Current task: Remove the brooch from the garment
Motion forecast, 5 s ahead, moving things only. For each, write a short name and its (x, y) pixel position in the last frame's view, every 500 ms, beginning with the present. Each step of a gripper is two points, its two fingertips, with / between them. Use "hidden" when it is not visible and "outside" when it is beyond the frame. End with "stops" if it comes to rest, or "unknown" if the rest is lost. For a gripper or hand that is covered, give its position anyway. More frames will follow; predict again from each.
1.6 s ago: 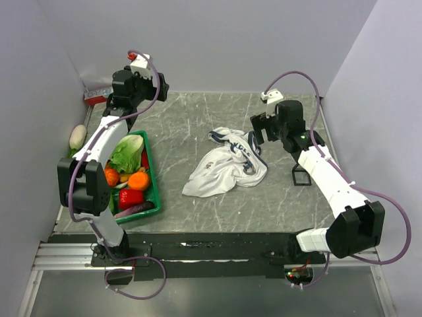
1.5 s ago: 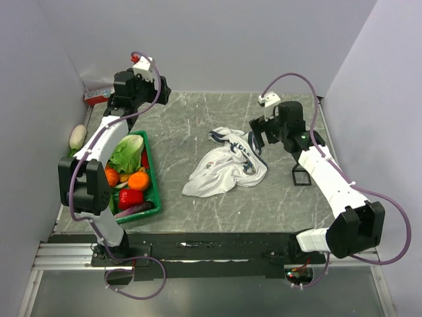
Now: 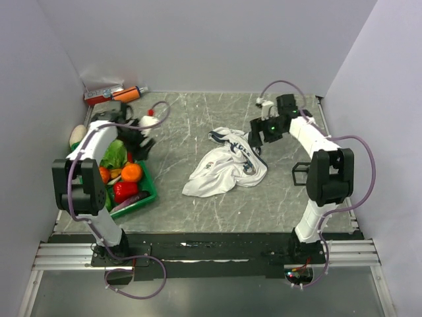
white printed tank top: (228, 163) (225, 154) (223, 144) (221, 138) (224, 155) (224, 155) (223, 153) (219, 147) (211, 137) stops
round orange-green brooch: hidden hidden hidden (259, 119) (256, 147) (256, 147) (259, 145) (267, 138) (268, 128) (268, 133) (268, 133)
robot's left gripper: (138, 146)/(147, 159) (184, 146)/(193, 151) (201, 166)/(201, 166) (171, 132)/(171, 132) (161, 161)/(168, 173) (169, 167)/(177, 174) (173, 188)/(173, 188) (156, 127)/(156, 127) (145, 112)/(158, 120) (160, 162)/(171, 169) (166, 170)/(173, 176)
robot's right gripper: (251, 146)/(263, 141) (249, 141)/(256, 140) (257, 135)/(257, 135) (297, 110)/(297, 110) (285, 141)/(294, 141) (279, 148)/(288, 147) (282, 150)/(282, 150) (299, 125)/(299, 125) (295, 118)/(295, 118) (291, 120)/(291, 120) (289, 122)/(289, 122)

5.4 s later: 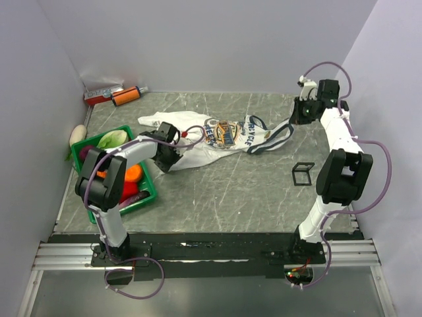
white printed tank top: (211, 138) (224, 90) (222, 123) (219, 152) (215, 157) (215, 157) (215, 157) (214, 158) (213, 158) (210, 159) (191, 162)
green basket of vegetables: (113, 174) (113, 174) (113, 174) (113, 174) (113, 174) (113, 174) (110, 174) (89, 180) stops
robot's left gripper: (166, 171)/(166, 171) (132, 64)/(132, 64) (134, 82)/(134, 82) (148, 181)/(148, 181) (148, 162)/(155, 175) (182, 153)/(188, 158) (170, 164)/(178, 170) (129, 185)/(139, 192) (175, 153)/(182, 158) (161, 154)/(170, 156) (157, 145)/(166, 148)
robot's right gripper: (290, 121)/(290, 121) (316, 55)/(316, 55) (316, 86)/(316, 86) (290, 164)/(290, 164) (286, 158)/(291, 156) (275, 150)/(277, 149) (268, 154)/(271, 153) (267, 160)/(270, 159) (268, 157)/(270, 155) (257, 182)/(258, 181) (252, 149)/(253, 148)

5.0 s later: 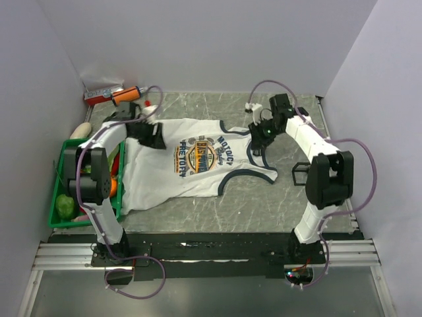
round orange-green brooch: hidden hidden (245, 177) (244, 178) (245, 177) (245, 178) (238, 175) (231, 176) hidden hidden hidden
robot's left gripper: (157, 145)/(166, 148) (188, 156)/(194, 161) (194, 160)/(199, 164) (193, 164)/(199, 168) (192, 165)/(197, 169) (192, 164)/(197, 168) (193, 164)/(199, 171) (219, 162)/(224, 172) (229, 171)/(233, 180) (233, 173)/(236, 180) (233, 176)/(234, 179)
robot's right gripper: (252, 149)/(253, 148) (245, 153)/(246, 153) (247, 179)/(248, 178) (244, 174)/(248, 171) (243, 178)/(247, 175) (244, 178)/(250, 174) (241, 171)/(241, 171) (238, 173)/(238, 173) (239, 174)/(239, 174) (236, 174)/(236, 174) (235, 172)/(236, 174)

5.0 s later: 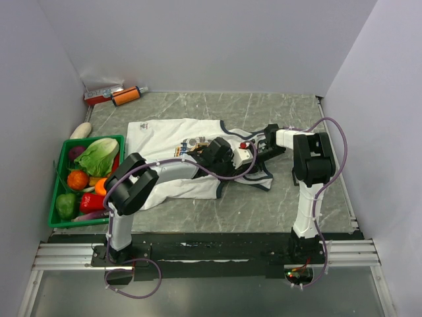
robot's left gripper: (233, 176)/(234, 179) (232, 177)/(233, 178) (232, 181)/(232, 181) (231, 180)/(232, 180) (228, 173)/(229, 173) (236, 169)/(237, 169) (241, 171)/(241, 171) stops
robot's right gripper: (235, 172)/(236, 174) (244, 168)/(247, 169) (245, 179)/(249, 176) (237, 184)/(243, 178) (237, 186)/(237, 186) (231, 185)/(232, 185) (245, 159)/(251, 157) (250, 170)/(255, 166) (244, 172)/(249, 168) (245, 173)/(245, 172) (246, 173)/(246, 173)

